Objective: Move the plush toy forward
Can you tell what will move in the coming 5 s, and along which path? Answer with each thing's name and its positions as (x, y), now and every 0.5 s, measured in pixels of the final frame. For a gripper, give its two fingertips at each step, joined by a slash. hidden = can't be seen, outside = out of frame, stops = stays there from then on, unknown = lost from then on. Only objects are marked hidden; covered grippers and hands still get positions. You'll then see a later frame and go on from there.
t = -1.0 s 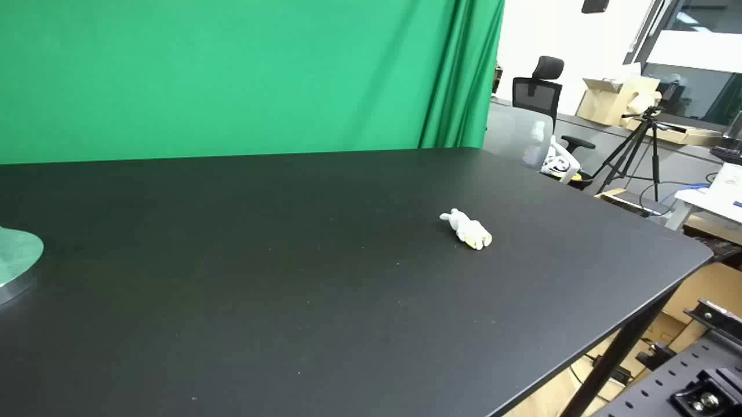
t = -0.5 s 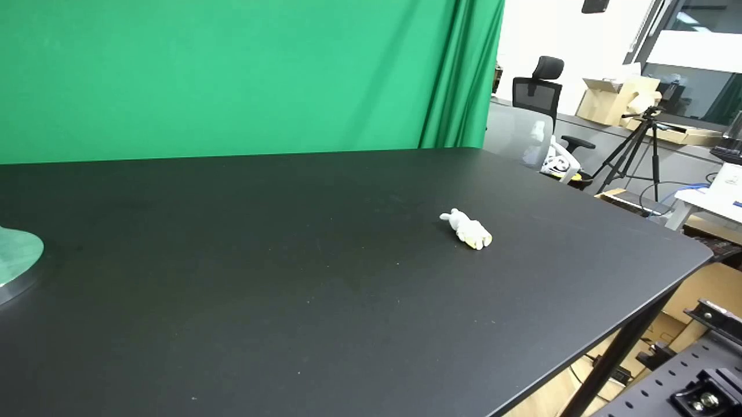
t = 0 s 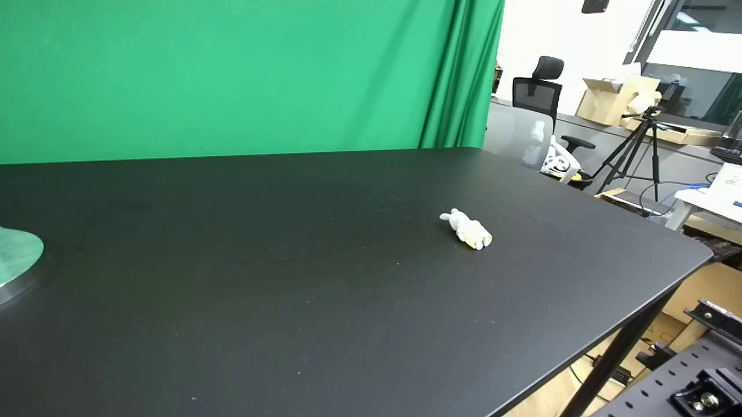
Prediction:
white plush toy: (468, 231) (468, 231) (468, 231) (468, 231) (468, 231) (468, 231) (468, 231) (467, 231) (464, 231) (453, 217) (427, 198)
black two-finger gripper: (537, 0)/(594, 10) (527, 5)/(585, 16) (526, 56)/(574, 57) (498, 116)/(538, 112) (487, 146)/(524, 138) (476, 173)/(511, 161) (452, 201)/(489, 192) (439, 218)/(471, 211) (440, 227)/(462, 220) (434, 215)/(452, 207) (408, 197)/(427, 189)

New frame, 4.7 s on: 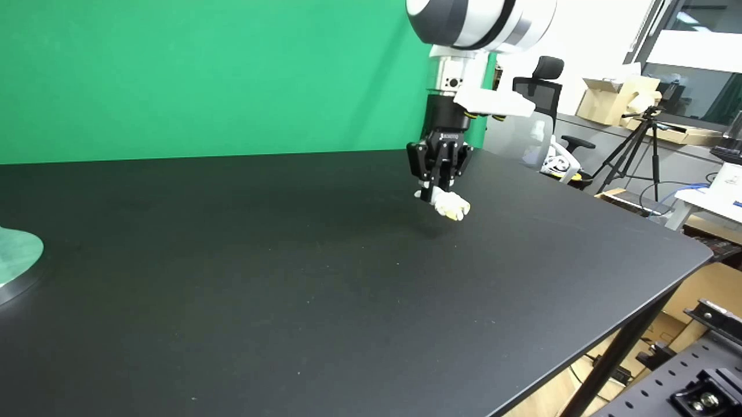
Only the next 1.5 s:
white plush toy: (445, 203) (412, 195) (385, 201) (374, 209)
black two-finger gripper: (425, 200)/(444, 192) (392, 193)/(412, 186) (366, 197)/(386, 192) (347, 199)/(381, 195)

